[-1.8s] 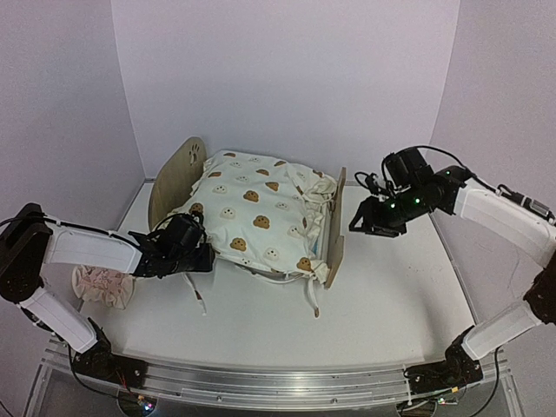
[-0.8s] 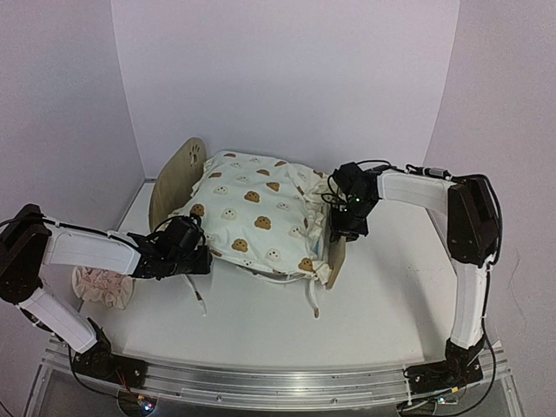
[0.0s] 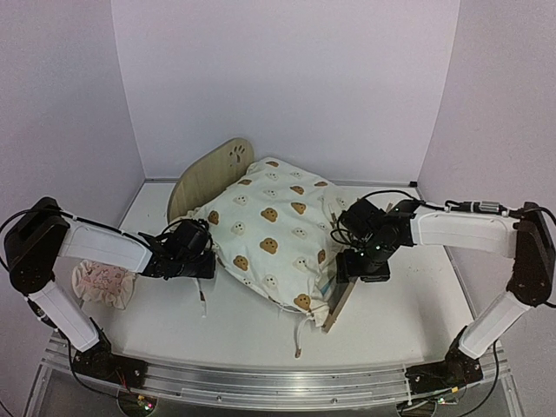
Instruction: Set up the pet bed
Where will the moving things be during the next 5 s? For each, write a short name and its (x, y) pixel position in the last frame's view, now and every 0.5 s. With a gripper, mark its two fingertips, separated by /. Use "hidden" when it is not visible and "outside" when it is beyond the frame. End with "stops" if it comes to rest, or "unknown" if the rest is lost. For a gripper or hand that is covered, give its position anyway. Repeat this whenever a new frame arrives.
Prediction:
wooden pet bed frame: (275, 235) (275, 235) (275, 235) (280, 236) (290, 235) (308, 233) (308, 233) (308, 233) (301, 233) (303, 233) (321, 234)
cream bear-print cushion with ties: (280, 228) (280, 228) (280, 228) (282, 226) (289, 224) (307, 222) (307, 222) (307, 222) (303, 224) (305, 226) (317, 229)
robot's left gripper: (203, 263)/(214, 264) (203, 262)/(214, 263) (202, 262)/(213, 262) (203, 258)/(215, 259) (208, 224)/(219, 224) (206, 208)/(227, 210) (191, 212)/(215, 215) (224, 267)/(243, 273) (241, 274)/(258, 279) (207, 247)/(223, 250) (228, 227)/(243, 230)
robot's right gripper: (339, 280)/(365, 279) (368, 194)/(390, 198) (385, 203)/(392, 207) (386, 218)/(389, 220) (360, 272)/(363, 273) (364, 224)/(389, 224) (369, 178)/(395, 174) (363, 163)/(385, 157) (361, 165)/(372, 162) (365, 180)/(367, 178) (412, 221)/(415, 220)

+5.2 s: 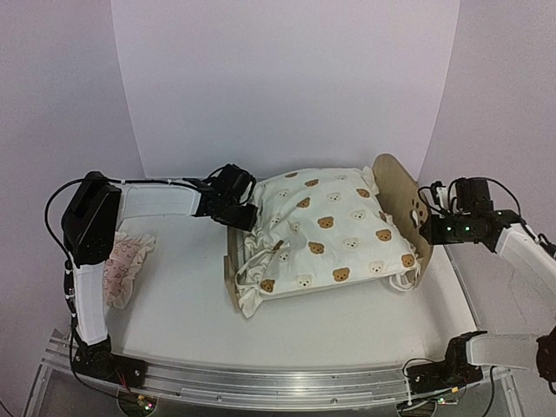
cream bear-print cushion with ties: (323, 231) (328, 232) (328, 232) (328, 232) (328, 232) (328, 232) (329, 233) (329, 234) (335, 229) (340, 223) (343, 217)
robot's left gripper: (240, 219)/(254, 222) (241, 212)/(257, 216) (223, 195)/(245, 200) (179, 217)/(213, 223) (174, 230)/(205, 233) (178, 238)/(207, 241) (179, 240)/(207, 244) (179, 240)/(207, 244) (185, 239)/(211, 242) (211, 226)/(233, 231) (247, 221)/(265, 230)
robot's right gripper: (422, 230)/(426, 230) (424, 239)/(432, 242) (418, 231)/(438, 246) (422, 167)/(445, 189) (305, 219)/(336, 217) (250, 265)/(275, 250) (260, 274)/(279, 258) (273, 281)/(280, 274) (281, 268)/(281, 268) (295, 214)/(295, 213) (301, 195)/(301, 195)

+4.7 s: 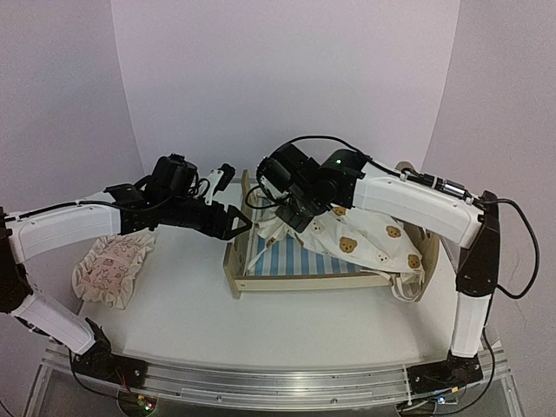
cream bear-print cushion with ties: (342, 220) (343, 215) (346, 208) (350, 198) (354, 187) (357, 190) (359, 194) (360, 195) stops
robot's left gripper: (231, 219)/(251, 226) (258, 224)/(271, 231) (259, 226)/(261, 227) (229, 210)/(244, 216) (244, 236)/(264, 247) (254, 237)/(271, 247) (254, 228)/(271, 240) (275, 232)/(278, 234) (281, 230)/(294, 243) (301, 236)/(310, 246) (307, 234)/(319, 247)
robot's right gripper: (298, 206)/(298, 206) (301, 194)/(301, 194) (301, 193)/(302, 193) (301, 183)/(301, 183) (304, 148)/(304, 148) (307, 156)/(308, 156) (314, 156)/(314, 156) (313, 158)/(313, 158) (315, 159)/(315, 159) (316, 162)/(316, 162) (316, 164)/(316, 164)

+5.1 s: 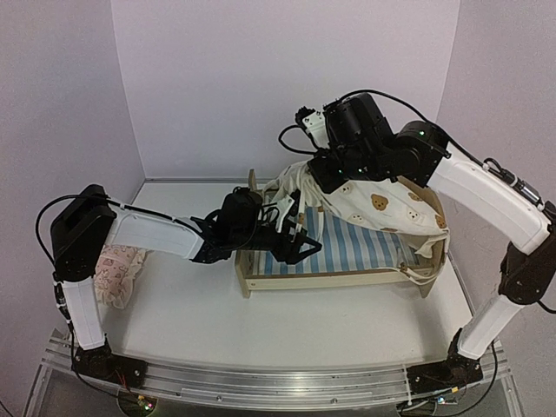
cream bear-print cushion with ties: (361, 198) (361, 198) (361, 201) (361, 204) (356, 208) (352, 211) (349, 213) (346, 216) (345, 220) (342, 222) (339, 224)
robot's left gripper: (307, 234)/(320, 247) (313, 225)/(324, 236) (318, 236)/(318, 236) (298, 222)/(298, 222) (290, 231)/(290, 231) (278, 246)/(278, 246) (275, 244)/(275, 244) (263, 231)/(263, 231) (258, 237)/(259, 237) (254, 249)/(266, 251) (230, 244)/(254, 244)
robot's right gripper: (316, 164)/(317, 164) (317, 165)/(317, 165) (318, 167)/(318, 167) (311, 180)/(312, 180) (305, 187)/(305, 187) (300, 193)/(300, 193) (297, 198)/(297, 198) (290, 202)/(291, 202) (287, 205)/(288, 205) (282, 207)/(282, 206) (277, 214)/(277, 214)

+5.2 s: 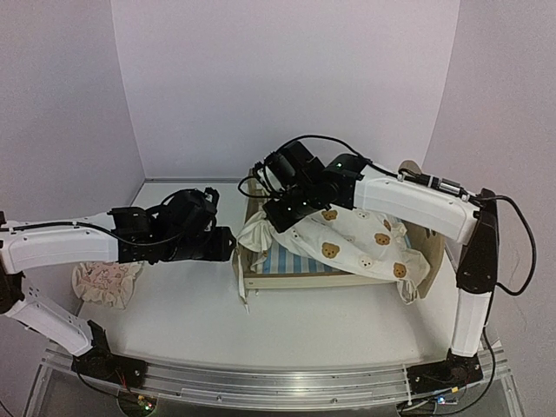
robot's left gripper: (216, 244)/(235, 244) (224, 248)/(240, 249) (226, 250)/(244, 252) (233, 251)/(237, 251) (234, 249)/(237, 249) (234, 248)/(237, 249) (227, 254)/(240, 257) (204, 235)/(225, 237) (182, 240)/(203, 243) (178, 244)/(199, 248) (178, 246)/(198, 250)
robot's right gripper: (275, 215)/(275, 215) (271, 222)/(271, 222) (270, 225)/(271, 224) (268, 226)/(274, 222) (263, 230)/(274, 221) (259, 246)/(271, 239) (254, 291)/(267, 286) (248, 291)/(264, 288) (245, 288)/(263, 286) (244, 282)/(258, 280) (252, 280)/(252, 280)

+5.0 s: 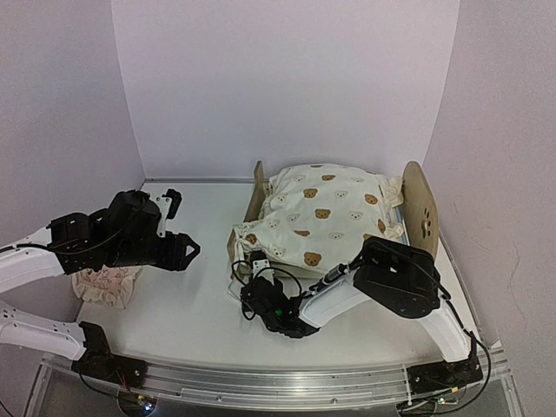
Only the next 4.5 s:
robot's left gripper: (178, 247)/(198, 251) (192, 252)/(210, 256) (199, 258)/(216, 262) (208, 264)/(223, 267) (220, 264)/(231, 266) (229, 258)/(235, 259) (230, 252)/(236, 253) (225, 250)/(236, 253) (212, 253)/(231, 256) (205, 256)/(225, 260)
robot's right gripper: (252, 280)/(252, 280) (257, 293)/(257, 293) (268, 308)/(268, 308) (277, 320)/(277, 320) (282, 333)/(282, 333) (284, 347)/(284, 347) (273, 351)/(273, 351) (262, 354)/(262, 354) (232, 358)/(232, 357) (237, 365)/(253, 348)

